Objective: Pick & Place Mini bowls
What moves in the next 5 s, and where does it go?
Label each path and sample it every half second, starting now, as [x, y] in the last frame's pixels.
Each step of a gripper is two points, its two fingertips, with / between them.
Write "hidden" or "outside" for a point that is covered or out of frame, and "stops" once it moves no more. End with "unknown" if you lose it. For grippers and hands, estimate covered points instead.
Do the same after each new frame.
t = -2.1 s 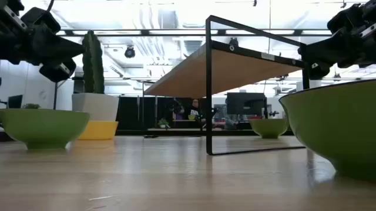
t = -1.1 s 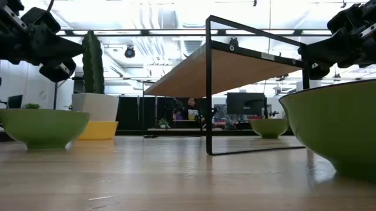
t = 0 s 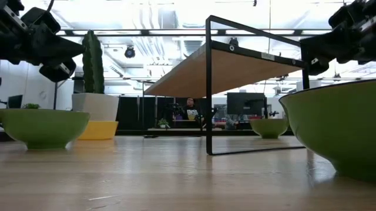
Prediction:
robot's left gripper: [80, 53]/[80, 53] [80, 53]/[80, 53] [81, 11]/[81, 11] [89, 24]/[89, 24] [89, 27]/[89, 27] outside outside stops
robot's right gripper: [291, 48]/[291, 48] [285, 44]/[285, 44] [289, 24]/[289, 24] [290, 21]/[290, 21] outside/[331, 12] [322, 17]/[328, 28] [334, 58]/[341, 67] [351, 101]/[355, 106] [373, 115]/[375, 117] [365, 125]/[369, 128] [347, 137]/[351, 139]

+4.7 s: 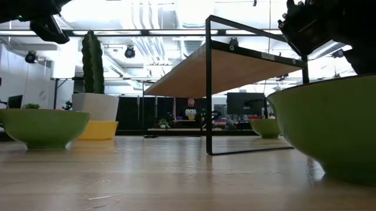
green mini bowl: [344, 128] [344, 128] [337, 78] hidden hidden hidden [220, 52] [205, 59] [190, 66] [182, 71] [182, 72]
robot's right gripper: [352, 125]/[356, 128] [344, 138]/[349, 141] [345, 133]/[346, 134] [323, 8]/[324, 8] outside [240, 21]/[240, 21] [226, 54]/[226, 54] [202, 64]/[202, 64] [195, 71]/[195, 71] [197, 72]/[198, 73] [199, 63]/[205, 67]

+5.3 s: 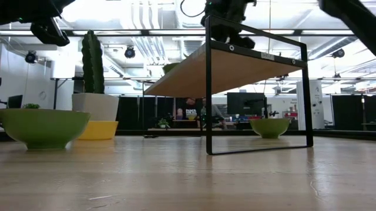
green mini bowl: [270, 128] [270, 128] [270, 128] [270, 128] [265, 128] [260, 127] [265, 121] [265, 126] [263, 127] [261, 128] [257, 124]
robot's right gripper: [216, 55]/[222, 58] [254, 51]/[259, 52] [281, 84]/[287, 85] [278, 110]/[285, 111] [274, 118]/[279, 119] [268, 117]/[268, 117] [270, 105]/[270, 105] [275, 116]/[275, 116] [270, 119]/[274, 120] [266, 118]/[269, 119] [268, 121]/[268, 121]

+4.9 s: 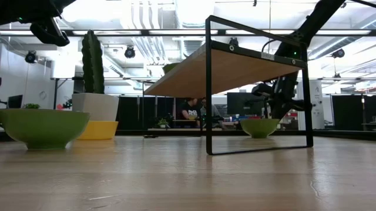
green mini bowl: [259, 128] [248, 108] [235, 83] [216, 40] [193, 36] [184, 51] [181, 62] [181, 67] stops
robot's right gripper: [269, 122]/[269, 122] [257, 106]/[257, 106] [246, 77]/[246, 77] [226, 40]/[226, 40] [203, 38]/[203, 38] [197, 55]/[197, 55] [195, 63]/[195, 63] [195, 66]/[195, 66] [194, 65]/[198, 68] [194, 59]/[199, 63] [195, 62]/[195, 62]

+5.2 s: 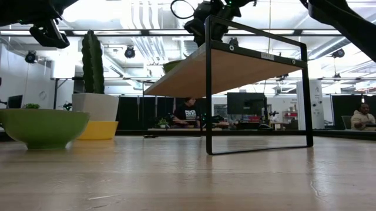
green mini bowl: [44, 128] [44, 128] [44, 128] [44, 128] [44, 128] [44, 128] [44, 128] [48, 128] [53, 128] [68, 109] [89, 78]
robot's left gripper: outside outside [85, 15]/[85, 15] [64, 68]/[67, 60] [62, 79]/[66, 74] [56, 100]/[60, 97] [58, 108]/[61, 106] [57, 117]/[60, 116] [58, 123]/[61, 122] [70, 114]/[70, 114] [82, 77]/[82, 77]
robot's right gripper: [195, 62]/[195, 62] [196, 66]/[196, 66] [191, 53]/[191, 53] [180, 31]/[180, 31] [176, 24]/[176, 24] [175, 17]/[175, 17] [175, 16]/[175, 16] [174, 15]/[174, 15] [173, 14]/[173, 14] [173, 13]/[173, 13] outside

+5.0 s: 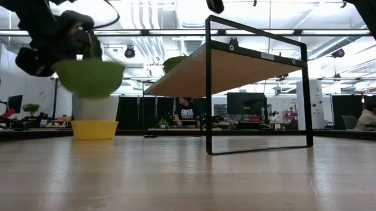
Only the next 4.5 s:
green mini bowl: [89, 78] [116, 18] [150, 23] [176, 38] [184, 52] [182, 59] [181, 61] stops
robot's left gripper: [82, 77]/[82, 77] [105, 27]/[105, 27] [136, 30]/[136, 30] [165, 36]/[165, 36] [169, 55]/[169, 55] [166, 58]/[166, 58] [165, 59]/[167, 58] [162, 57]/[165, 54] [129, 55]/[132, 52] [102, 88]/[106, 87]

